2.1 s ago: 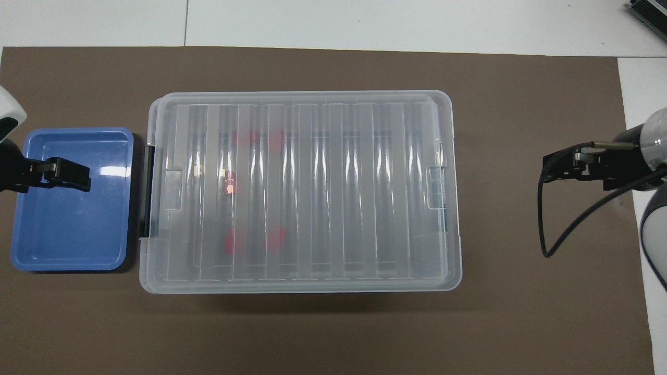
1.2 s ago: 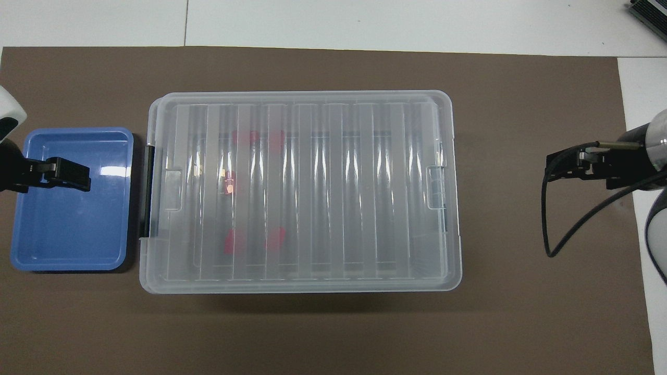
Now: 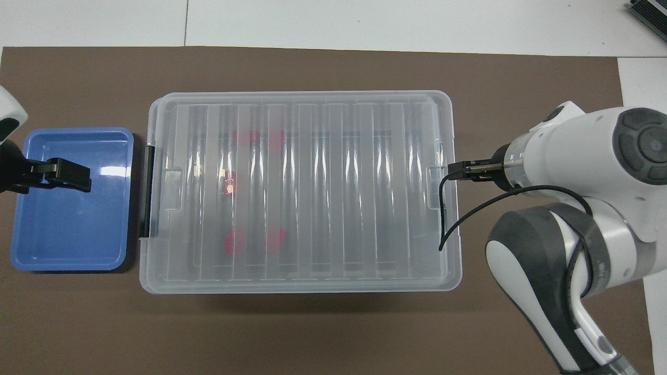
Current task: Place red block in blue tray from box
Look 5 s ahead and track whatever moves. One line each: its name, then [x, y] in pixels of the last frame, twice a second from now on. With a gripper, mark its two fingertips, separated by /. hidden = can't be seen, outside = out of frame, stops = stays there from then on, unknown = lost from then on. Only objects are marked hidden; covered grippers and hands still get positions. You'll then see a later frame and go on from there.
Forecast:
clear plastic lid: [302, 191] [302, 191] [303, 191] [315, 191] [343, 191] [366, 191] [380, 191] [397, 191] [412, 191] [419, 191] [419, 191]
robot's left gripper: [84, 184]/[26, 187] [84, 184]/[25, 186] [84, 184]/[25, 186] [85, 181]/[26, 184] [86, 181]/[27, 184] [88, 178]/[29, 185] [127, 170]/[73, 181] [148, 168]/[97, 181] [156, 166]/[105, 179] [199, 159]/[153, 173] [219, 164]/[178, 180]
robot's right gripper: [508, 173]/[463, 173] [485, 170]/[444, 170] [491, 171]/[450, 170] [504, 171]/[463, 171] [534, 168]/[492, 170] [556, 172]/[513, 172] [572, 171]/[529, 173] [588, 172]/[546, 173] [604, 173]/[561, 175] [608, 173]/[565, 176] [608, 170]/[564, 174]

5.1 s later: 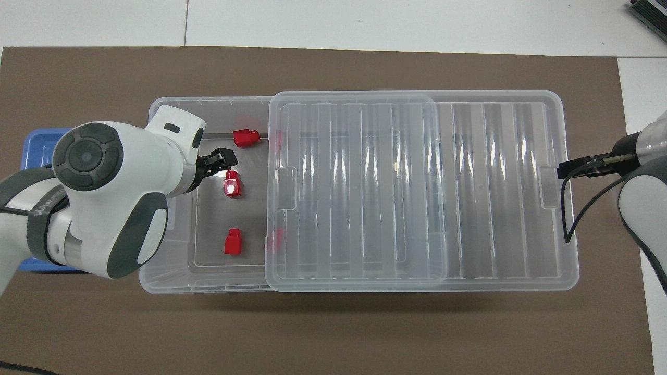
red block: [232, 184] hidden hidden hidden hidden hidden hidden hidden [233, 184] [227, 178] [204, 177]
robot's left gripper: [224, 164]/[184, 181] [232, 168]/[194, 185] [257, 181]/[221, 192] [248, 185]/[210, 190] [250, 190]/[214, 194] [253, 188]/[217, 191] [253, 185]/[217, 189] [251, 184]/[221, 187] [243, 185]/[230, 186] [225, 174]/[210, 175] [210, 179]/[195, 180]
robot's right gripper: [612, 169]/[566, 173] [607, 168]/[556, 166] [621, 176]/[565, 170] [627, 177]/[570, 170] stops

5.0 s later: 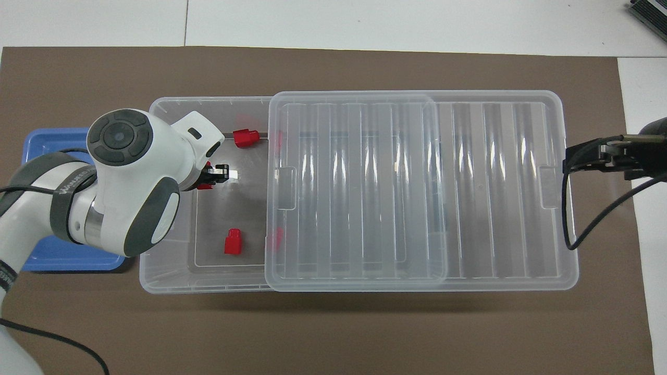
red block: [205, 177] [182, 181] [120, 181] [33, 189] [31, 187] [46, 180] [67, 186] [78, 185] [92, 184] stops
robot's left gripper: [211, 179]/[196, 179] [193, 185]/[176, 185] [110, 188]/[91, 189] [43, 195]/[24, 195] [31, 192]/[13, 191] [54, 185]/[37, 184] [71, 191]/[55, 191] [90, 188]/[75, 189] [97, 187]/[83, 188] [100, 187]/[86, 188] [108, 186]/[71, 187]
robot's right gripper: [628, 173]/[570, 167] [628, 173]/[570, 167] [628, 173]/[570, 167] [627, 170]/[572, 164] [620, 164]/[584, 160] [593, 163]/[593, 163] [583, 170]/[583, 170] [572, 173]/[572, 173] [569, 172]/[569, 171] [572, 165]/[571, 165] [573, 163]/[573, 163]

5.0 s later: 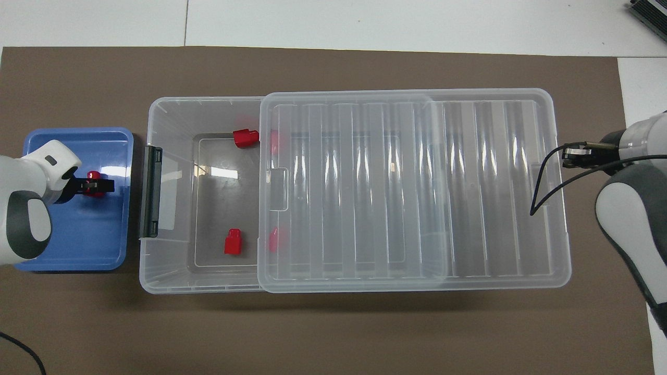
clear plastic lid: [411, 190] [410, 190] [398, 191] [374, 191] [334, 191] [314, 191] [310, 191] [301, 191] stops
robot's left gripper: [108, 186]/[72, 187] [100, 180]/[60, 181] [78, 174]/[33, 174] [71, 167]/[20, 166] [78, 167]/[26, 164] [100, 172]/[46, 175] [97, 173]/[43, 177] [91, 174]/[37, 179] [90, 175]/[35, 179] [90, 177]/[34, 181] [84, 188]/[27, 192]
robot's right gripper: [573, 163]/[573, 163] [571, 164]/[571, 164] [556, 167]/[555, 167] [529, 168]/[529, 168] [496, 172]/[495, 172] [477, 176]/[477, 176] [465, 179]/[465, 179] [465, 180]/[464, 180] [477, 178]/[477, 178] [525, 169]/[520, 168] [585, 162]/[537, 158]

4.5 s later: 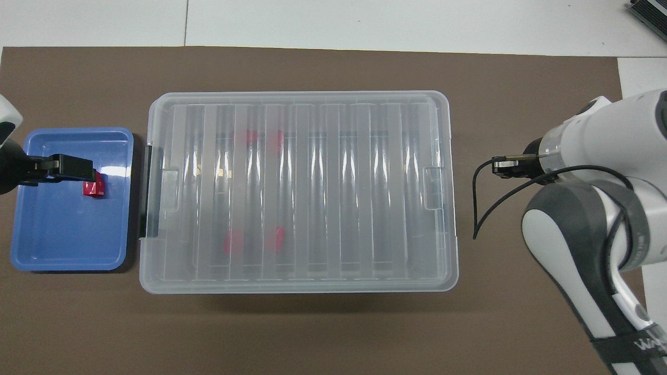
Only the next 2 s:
robot's left gripper: [90, 176]/[34, 180] [85, 188]/[28, 192] [78, 188]/[19, 192] stops
robot's right gripper: [521, 170]/[518, 170] [580, 161]/[535, 157] [604, 178]/[547, 171] [611, 183]/[553, 175] [612, 183]/[555, 175]

